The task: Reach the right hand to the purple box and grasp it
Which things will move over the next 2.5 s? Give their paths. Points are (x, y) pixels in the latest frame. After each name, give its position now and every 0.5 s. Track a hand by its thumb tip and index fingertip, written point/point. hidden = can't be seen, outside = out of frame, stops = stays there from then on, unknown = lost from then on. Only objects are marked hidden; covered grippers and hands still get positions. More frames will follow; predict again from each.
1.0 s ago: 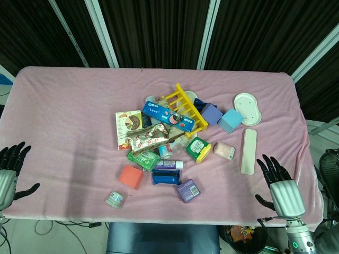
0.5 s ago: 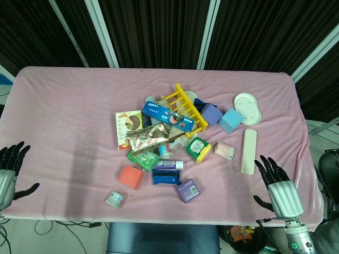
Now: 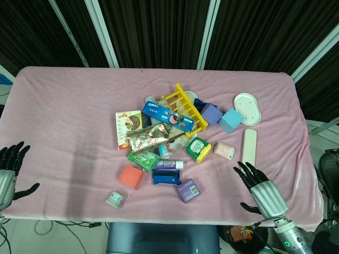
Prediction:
purple box with barcode: (189, 191) (189, 191) (189, 191) (190, 193) (196, 190) (222, 185)
right robot hand: (241, 203)/(234, 168) (209, 215)/(191, 184) (199, 209)/(180, 179) (191, 206)/(178, 184) (195, 201)/(185, 184) (218, 196)/(212, 176)

